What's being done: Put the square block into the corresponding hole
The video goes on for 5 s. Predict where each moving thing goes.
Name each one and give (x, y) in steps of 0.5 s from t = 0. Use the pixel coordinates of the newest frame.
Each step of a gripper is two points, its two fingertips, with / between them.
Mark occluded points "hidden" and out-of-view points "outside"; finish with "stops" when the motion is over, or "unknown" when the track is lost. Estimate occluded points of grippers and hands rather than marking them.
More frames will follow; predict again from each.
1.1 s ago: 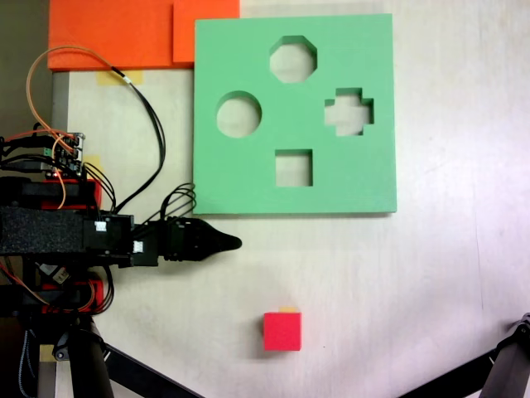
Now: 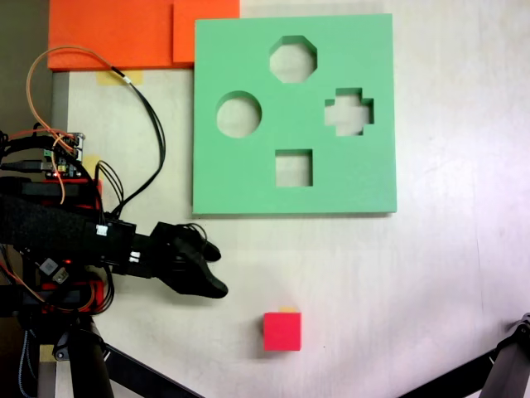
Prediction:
red square block: (282, 331) (282, 331) (282, 331) (282, 331) (283, 331) (281, 330) (272, 320) (272, 250) (291, 191) (296, 167) (292, 163)
black robot gripper: (219, 256)/(226, 292) (206, 263)/(202, 305) (241, 288)/(241, 350) (273, 303)/(274, 369) (280, 306)/(279, 369) (280, 309)/(278, 357) (271, 301)/(270, 340) (267, 229)/(263, 273) (286, 167)/(282, 211) (291, 143)/(288, 186) (287, 139)/(285, 181)

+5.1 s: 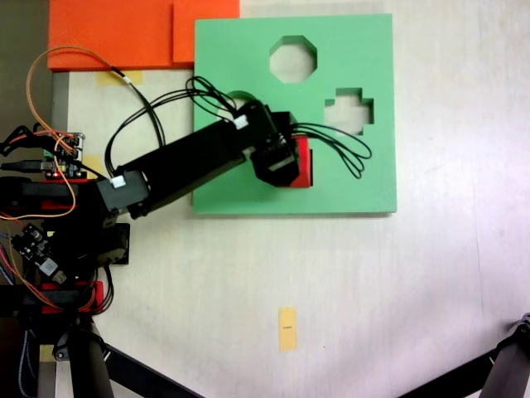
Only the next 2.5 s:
black robot gripper: (287, 138)/(285, 180) (289, 136)/(287, 178) (286, 134)/(286, 195) (264, 152)/(278, 225) (259, 204)/(278, 250) (249, 233)/(257, 245)

